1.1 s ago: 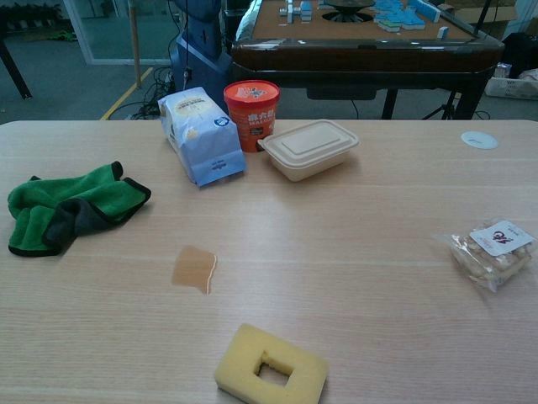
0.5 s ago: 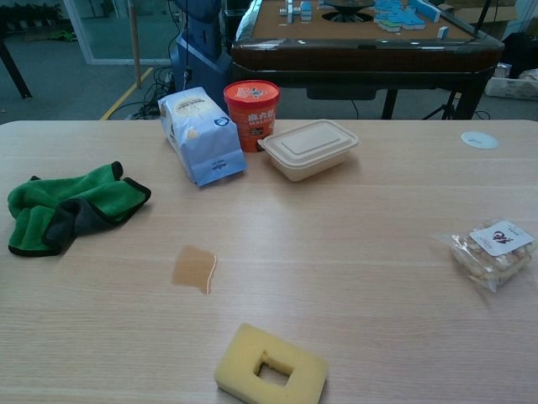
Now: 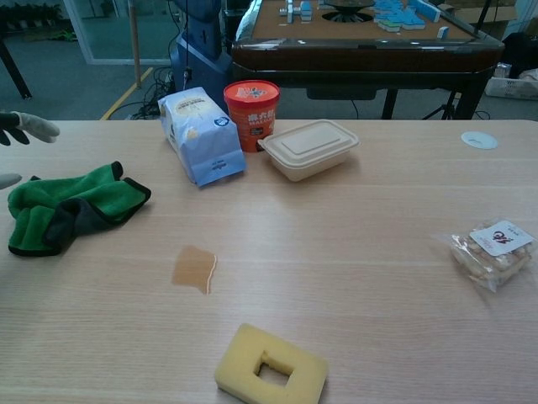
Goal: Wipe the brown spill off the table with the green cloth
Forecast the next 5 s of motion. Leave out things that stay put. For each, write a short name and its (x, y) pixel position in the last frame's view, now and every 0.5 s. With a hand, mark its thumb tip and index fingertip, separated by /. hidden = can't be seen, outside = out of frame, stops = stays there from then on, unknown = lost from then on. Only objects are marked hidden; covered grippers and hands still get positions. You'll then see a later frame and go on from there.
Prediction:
green cloth: (75, 209) (75, 209) (75, 209) (75, 210) (74, 215) (70, 218) (105, 221) (169, 247) (177, 257) (159, 249) (171, 276)
five-fingered robot hand: (20, 178)/(58, 133) (45, 196)/(82, 146) (39, 213)/(73, 164) (44, 223)/(68, 184) (58, 229)/(61, 203) (72, 216)/(72, 201) (114, 211)/(114, 193) (173, 239)/(176, 217) (175, 253)/(180, 233) (155, 253)/(162, 232) (184, 290)/(192, 265)

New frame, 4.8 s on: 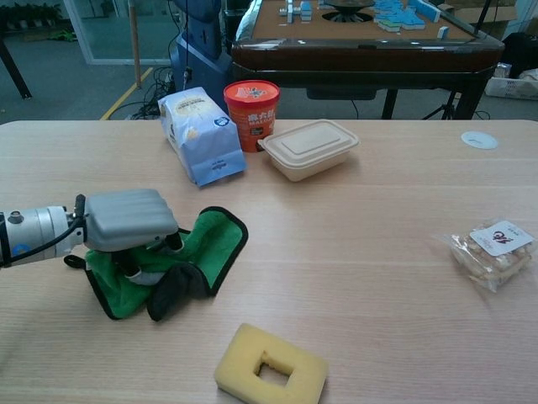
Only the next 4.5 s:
green cloth: (162, 263) (178, 280) (168, 245) (173, 257) (186, 274) (151, 221) (137, 172) (141, 194) (145, 206) (145, 206)
five-fingered robot hand: (166, 276)/(175, 252) (196, 292)/(204, 265) (171, 246)/(178, 223) (180, 267)/(189, 243) (201, 281)/(209, 256) (153, 212)/(157, 192) (143, 157)/(143, 130) (134, 173)/(156, 110) (87, 170)/(102, 95) (16, 168)/(22, 79)

